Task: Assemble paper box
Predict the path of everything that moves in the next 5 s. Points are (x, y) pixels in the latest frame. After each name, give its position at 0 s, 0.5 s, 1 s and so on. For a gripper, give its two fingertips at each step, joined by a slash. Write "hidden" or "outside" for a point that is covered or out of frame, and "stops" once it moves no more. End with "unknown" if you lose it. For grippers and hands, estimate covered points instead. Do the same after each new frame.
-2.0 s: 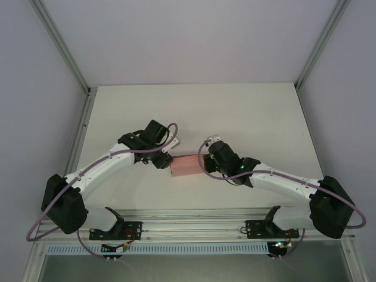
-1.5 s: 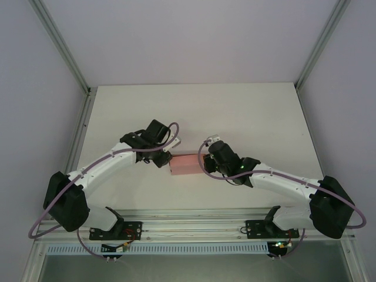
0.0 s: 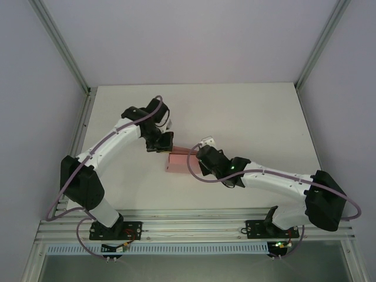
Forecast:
pink paper box: (183, 161) (184, 164) (184, 167) (186, 168) (188, 168) (190, 169) (190, 167) (188, 164) (188, 163) stops
robot's left gripper: (170, 150)/(170, 150) (167, 156)/(167, 156) (166, 163)/(166, 163) (169, 166)/(169, 166) (171, 166)/(171, 166) (171, 166)/(174, 167) (163, 165)/(177, 167) (161, 165)/(176, 154) (164, 157)/(177, 145) (167, 159)/(177, 148) (170, 155)/(176, 149)

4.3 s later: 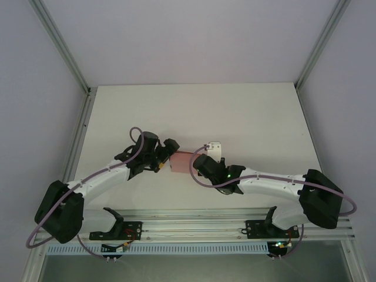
pink paper box: (187, 163) (187, 162) (188, 160) (189, 159) (190, 158) (190, 157) (191, 156) (195, 155) (199, 160) (199, 162) (198, 154)
robot's left gripper: (165, 159)/(177, 147) (169, 157)/(175, 150) (170, 155)/(175, 149) (172, 154)/(176, 150) (172, 154)/(177, 151) (173, 155)/(177, 152) (174, 153)/(177, 152) (177, 147)/(179, 146) (182, 152)/(188, 150) (172, 145)/(187, 144) (101, 141)/(124, 131)
robot's right gripper: (208, 157)/(208, 157) (207, 158)/(207, 158) (205, 160)/(213, 160) (207, 148)/(219, 151) (209, 149)/(217, 152) (209, 153)/(212, 155) (209, 153)/(211, 154) (211, 151)/(213, 153) (210, 142)/(223, 145) (200, 166)/(208, 147) (203, 162)/(204, 152)

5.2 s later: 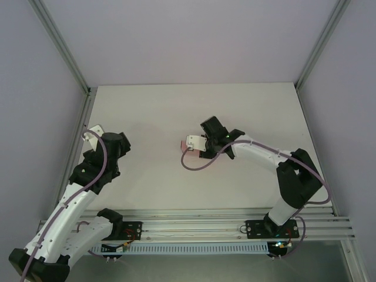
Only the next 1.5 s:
robot's left gripper: (95, 147)/(118, 137) (96, 149)/(118, 139) (100, 151)/(121, 143) (112, 144)/(133, 140)
robot's right gripper: (203, 151)/(203, 142) (199, 163)/(199, 144) (233, 130)/(253, 122) (248, 142)/(268, 143)

